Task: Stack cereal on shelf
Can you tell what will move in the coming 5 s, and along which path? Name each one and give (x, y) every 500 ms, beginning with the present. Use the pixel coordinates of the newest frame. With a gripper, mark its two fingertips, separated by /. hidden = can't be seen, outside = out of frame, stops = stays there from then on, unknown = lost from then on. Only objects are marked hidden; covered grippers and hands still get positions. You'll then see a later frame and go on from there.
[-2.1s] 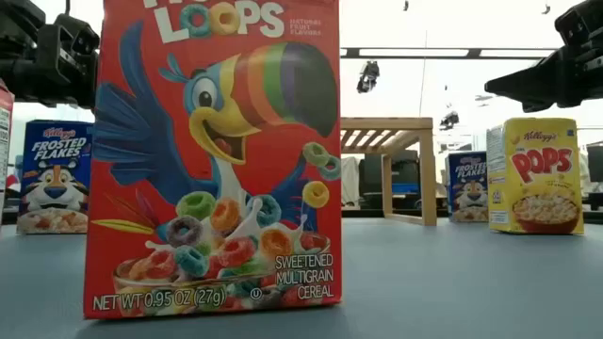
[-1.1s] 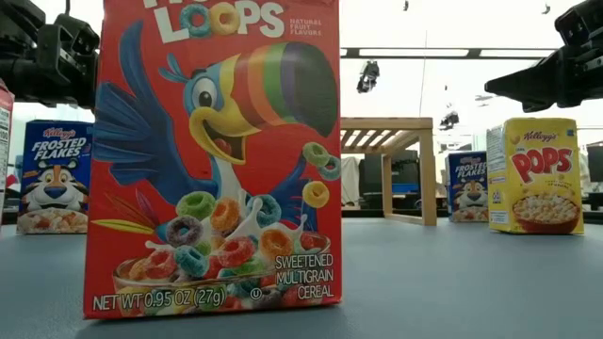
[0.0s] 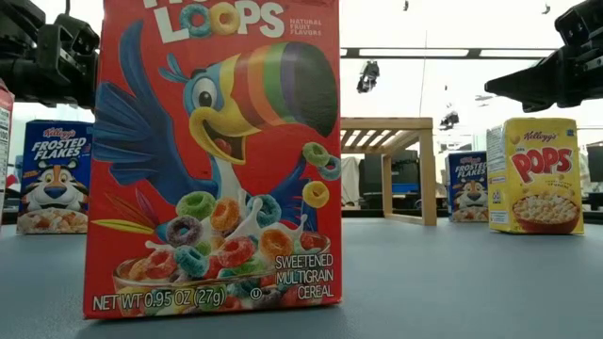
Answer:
robot's right gripper: (486, 105)/(486, 105) (486, 105)/(486, 105) (486, 105)/(486, 105) (486, 105)/(486, 105) (486, 105)/(486, 105) (486, 103)/(486, 103) (485, 102)/(485, 102) (485, 102)/(485, 102) (481, 73)/(481, 73) (477, 70)/(477, 70) (458, 62)/(458, 62)

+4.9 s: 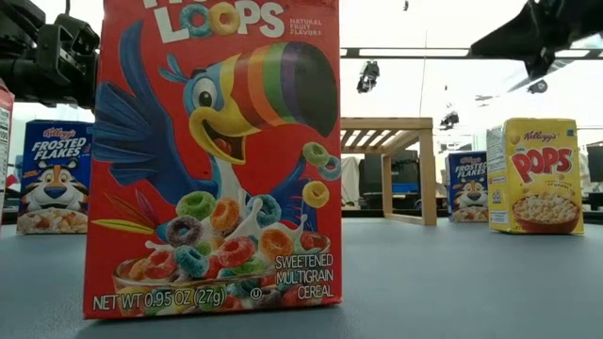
yellow Pops cereal box: (536, 176) (536, 176) (536, 176) (536, 176) (536, 176) (536, 176) (536, 176) (534, 176) (529, 169) (510, 131) (455, 69)
robot's right gripper: (464, 66)/(464, 66) (464, 65)/(464, 65) (503, 58)/(503, 58) (512, 62)/(512, 62) (527, 62)/(520, 66) (542, 87)/(523, 95) (550, 113)/(526, 121) (544, 131)/(530, 137) (545, 140)/(534, 144) (519, 86)/(511, 93) outside

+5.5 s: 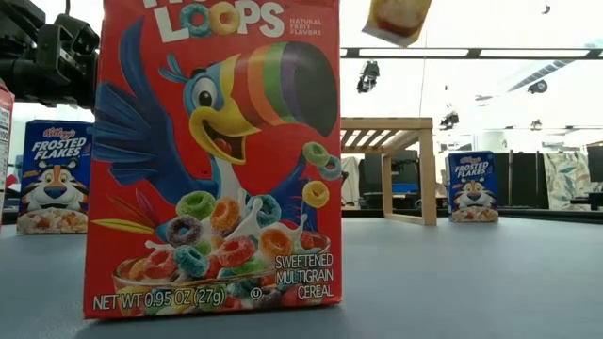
yellow Pops cereal box: (400, 8) (376, 58) (363, 90) (369, 101) (374, 104) (373, 101) (370, 98) (366, 101) stops
robot's right gripper: outside (384, 36)/(385, 41) (367, 81)/(369, 84) (371, 82)/(372, 85) (370, 97)/(372, 100) (368, 94)/(367, 95) (364, 87)/(363, 88) (358, 90)/(357, 92) (355, 94)/(353, 96) (356, 91)/(354, 97) (369, 72)/(369, 77)

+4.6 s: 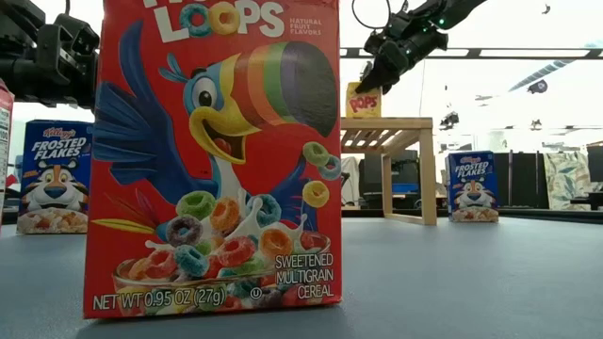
robot's left gripper: (164, 81)/(164, 81) (164, 82)/(164, 82) (164, 81)/(164, 81) (164, 81)/(164, 81) (164, 81)/(164, 81) (164, 66)/(164, 66) (166, 74)/(166, 74) (160, 59)/(160, 58) (148, 75)/(148, 75) (152, 106)/(153, 106) (152, 138)/(151, 137)
robot's right gripper: (357, 89)/(355, 95) (375, 64)/(374, 69) (414, 62)/(413, 74) (425, 18)/(416, 36) (429, 14)/(413, 33) (416, 33)/(402, 51) (412, 55)/(399, 67) (383, 71)/(377, 76) (368, 68)/(363, 73) (368, 72)/(363, 77) (370, 78)/(364, 82)

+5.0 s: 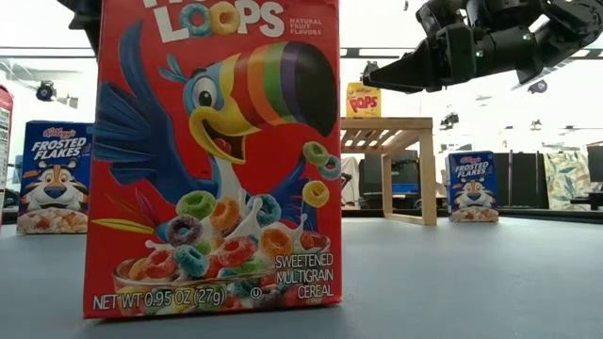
robot's left gripper: (152, 138)/(151, 137) (149, 150)/(145, 148) (145, 171)/(140, 168) (141, 161)/(138, 160) (148, 96)/(148, 92) (195, 36)/(193, 29) (234, 43)/(232, 36) (259, 43)/(256, 36) (261, 39)/(259, 31) (262, 41)/(259, 33) (261, 35)/(256, 20)
robot's right gripper: (370, 78)/(364, 82) (370, 78)/(364, 82) (371, 85)/(365, 88) (371, 85)/(365, 88) (371, 84)/(365, 87) (360, 62)/(358, 72) (328, 44)/(329, 59) (283, 56)/(290, 71) (278, 58)/(284, 71) (281, 60)/(284, 68) (284, 61)/(287, 67)

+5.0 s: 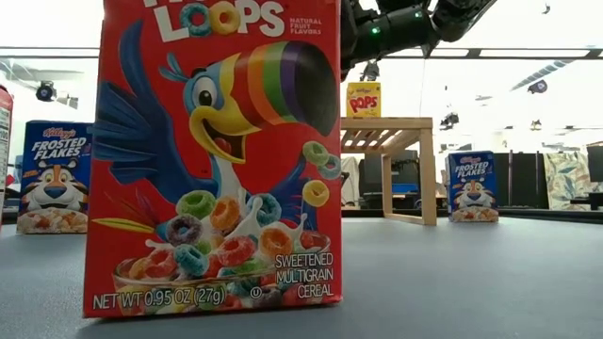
yellow Pops cereal box: hidden (339, 15) (367, 43) (371, 74) (375, 87) (371, 93) stops
robot's left gripper: (261, 35)/(256, 20) outside outside outside outside outside outside outside outside (226, 2)/outside (209, 29)/(203, 9)
robot's right gripper: (284, 61)/(287, 67) (347, 23)/(347, 30) (376, 53)/(374, 58) (380, 79)/(380, 84) (383, 97)/(381, 102) (379, 108)/(378, 112) (381, 111)/(380, 116) (381, 109)/(380, 114) (382, 106)/(380, 113) (392, 106)/(392, 113) (414, 82)/(410, 92)

